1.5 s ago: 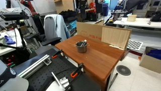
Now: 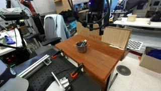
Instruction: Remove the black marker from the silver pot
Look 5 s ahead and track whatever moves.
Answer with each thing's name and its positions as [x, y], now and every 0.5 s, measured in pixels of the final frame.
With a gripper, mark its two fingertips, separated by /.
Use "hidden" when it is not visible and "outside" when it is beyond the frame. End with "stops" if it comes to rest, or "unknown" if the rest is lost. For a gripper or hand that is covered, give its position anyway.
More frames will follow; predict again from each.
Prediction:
black and white marker: [82, 45] [82, 45] [82, 45] [82, 45] [82, 45] [82, 45] [83, 45] [83, 45] [84, 43] [86, 39] [92, 34]
gripper: [101, 35]/[92, 31] [99, 36]/[92, 31] [97, 39]/[90, 34] [92, 42]/[86, 37] [90, 43]/[84, 38] [90, 43]/[84, 39] [88, 43]/[86, 42] [88, 43]/[86, 42] [88, 42]/[87, 41] [91, 36]/[89, 35] [97, 30]/[95, 29]

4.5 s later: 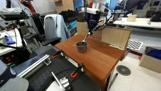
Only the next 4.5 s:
black and white marker: [86, 38] [92, 34] [98, 40] [98, 50] [97, 54] [97, 56] stops
gripper: [91, 35]/[89, 34] [98, 30]/[96, 29] [105, 36]/[103, 35] [105, 47]/[103, 46] [104, 53]/[103, 52] [105, 56]/[103, 54] [109, 56]/[103, 51] [111, 51]/[103, 46] [109, 34]/[101, 31] [108, 32]/[100, 30]

